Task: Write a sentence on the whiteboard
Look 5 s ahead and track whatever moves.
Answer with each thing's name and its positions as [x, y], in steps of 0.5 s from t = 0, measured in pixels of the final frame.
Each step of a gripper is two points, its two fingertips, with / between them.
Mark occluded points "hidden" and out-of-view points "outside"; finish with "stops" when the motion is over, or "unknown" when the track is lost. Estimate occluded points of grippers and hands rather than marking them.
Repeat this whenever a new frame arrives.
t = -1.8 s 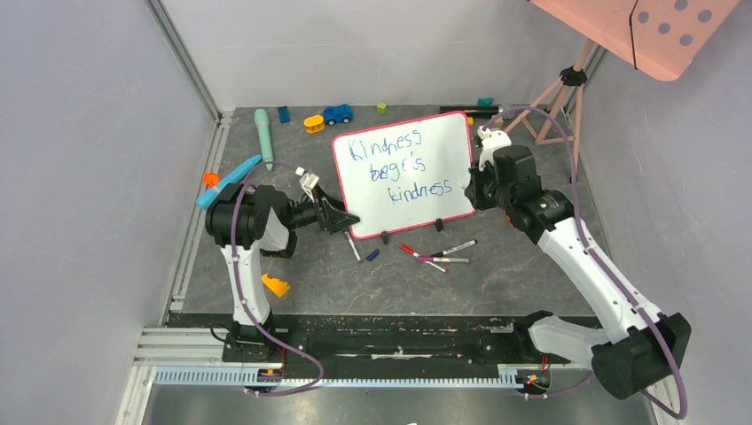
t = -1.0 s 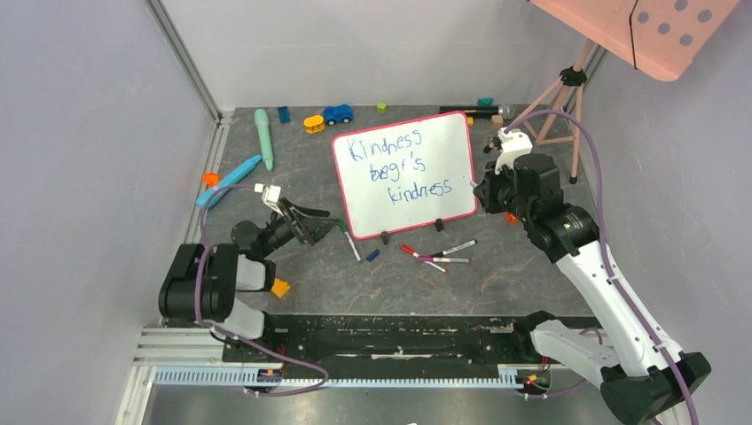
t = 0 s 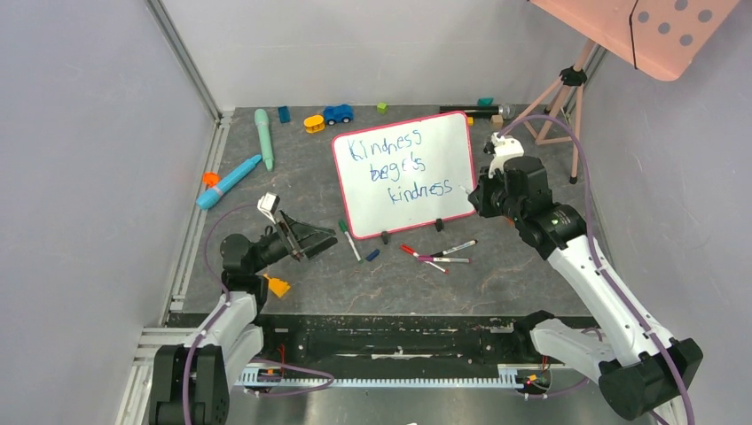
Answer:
blue marker cap: [372, 255] [372, 255] [372, 255] [372, 255] [372, 255] [373, 255] [377, 257] [383, 254] [384, 256] stops
white marker with blue ink: [479, 197] [479, 201] [477, 207] [476, 209] [476, 208] [476, 208] [476, 208] [467, 212] [441, 228] [417, 248] [415, 250]
robot's left gripper: [336, 239]/[334, 231] [335, 233]/[333, 228] [342, 243]/[358, 238] [360, 245]/[377, 251] [359, 252]/[374, 260] [365, 253]/[378, 261] [372, 261]/[374, 263] [379, 260]/[379, 260] stops
robot's right gripper: [472, 195]/[473, 195] [472, 200]/[473, 200] [471, 206]/[472, 206] [471, 208]/[472, 208] [471, 208]/[472, 207] [471, 207]/[472, 207] [471, 207]/[471, 207] [464, 211]/[464, 211] [441, 228]/[442, 228] [418, 249]/[418, 249] [418, 251]/[418, 251]

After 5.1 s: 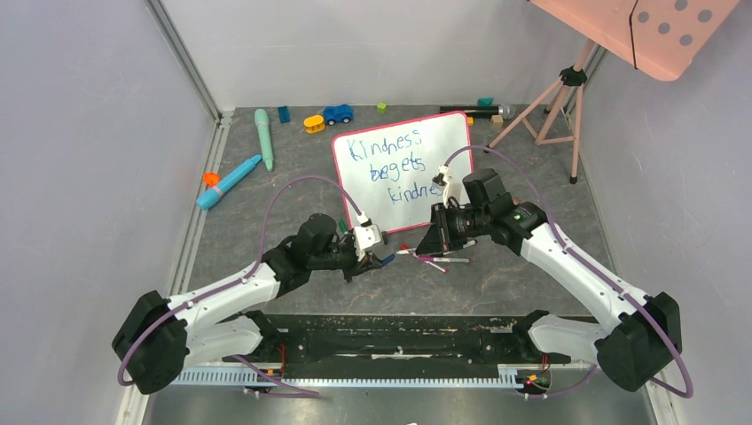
blue marker cap: [388, 259] [389, 261] [388, 262] [388, 264] [390, 267] [391, 268] [394, 269] [401, 270] [409, 271] [415, 273] [420, 276]
white marker with blue ink: [415, 250] [417, 251] [416, 254] [415, 256] [415, 258] [416, 258] [417, 258] [423, 260] [429, 261] [433, 264] [435, 267]
robot's left gripper: [381, 264]/[381, 264] [382, 265]/[382, 265] [382, 266]/[382, 266] [382, 267]/[382, 267] [381, 273]/[381, 273] [385, 271]/[385, 271] [389, 270]/[389, 270] [396, 269]/[396, 269] [402, 267]/[402, 267] [425, 266]/[425, 266] [421, 263]/[421, 263]
robot's right gripper: [418, 251]/[418, 251] [418, 251]/[419, 251] [418, 254]/[419, 254] [416, 257]/[417, 257] [415, 262]/[415, 262] [413, 259]/[413, 259] [415, 261]/[415, 261] [418, 263]/[418, 263] [420, 261]/[421, 261] [427, 276]/[428, 276] [428, 273]/[428, 273]

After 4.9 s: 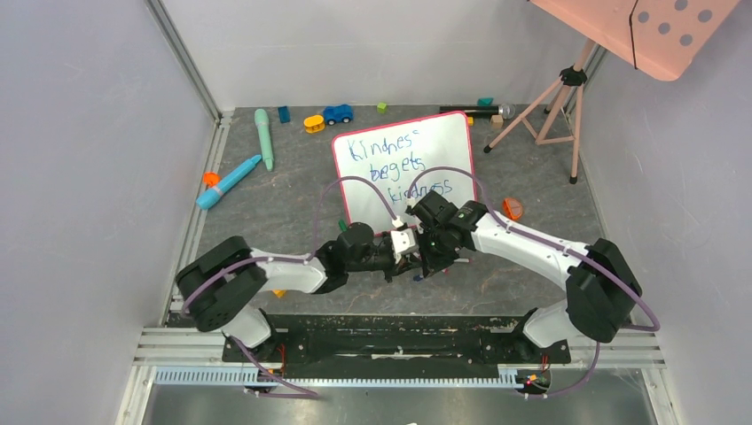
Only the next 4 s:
blue marker cap: [419, 277] [420, 267] [422, 266] [420, 259] [409, 251] stops
white marker with blue ink: [435, 268] [433, 257] [434, 255] [434, 250] stops
robot's left gripper: [422, 264]/[422, 264] [396, 266]/[396, 266] [384, 270]/[385, 271] [381, 269]/[382, 270] [368, 257]/[374, 263] [333, 231]/[355, 242] [289, 217]/[316, 219] [272, 209]/[295, 209] [268, 202]/[298, 201]
robot's right gripper: [427, 274]/[427, 273] [428, 260]/[428, 260] [430, 271]/[430, 271] [430, 256]/[431, 255] [419, 243]/[440, 239] [468, 222]/[499, 220] [510, 229]/[543, 238] [510, 207]/[545, 212] [503, 205]/[537, 206]

